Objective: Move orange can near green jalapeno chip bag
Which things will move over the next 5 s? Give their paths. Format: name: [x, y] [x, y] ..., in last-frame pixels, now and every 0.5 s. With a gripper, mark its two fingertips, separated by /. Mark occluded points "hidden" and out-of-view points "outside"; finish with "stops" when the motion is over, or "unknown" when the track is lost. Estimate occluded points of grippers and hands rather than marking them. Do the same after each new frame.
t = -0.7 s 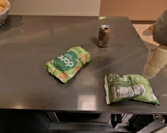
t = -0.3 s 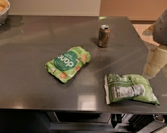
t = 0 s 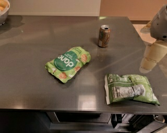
orange can: [104, 36] [104, 36] [104, 36] [104, 36] [104, 36] [104, 36] [104, 36] [104, 36] [104, 36] [104, 36] [107, 35]
robot gripper: [143, 71]/[142, 31] [133, 59]/[136, 26] [125, 52]/[129, 24] [118, 48]/[122, 24] [110, 43]/[116, 23] [106, 41]/[112, 23] [103, 40]/[109, 23] [101, 39]/[106, 25] [101, 38]/[105, 29] [103, 36]/[106, 31] [107, 35]/[110, 29]

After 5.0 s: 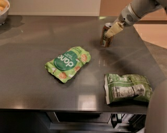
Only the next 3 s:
orange can: [107, 35] [113, 38] [116, 45] [119, 54] [120, 58] [121, 59] [122, 61]
robot gripper: [107, 35]/[110, 29] [112, 39]/[115, 32] [116, 45]/[119, 38] [119, 54]/[121, 46] [120, 59]/[122, 50] [121, 61]/[123, 52] [122, 63]/[124, 54]

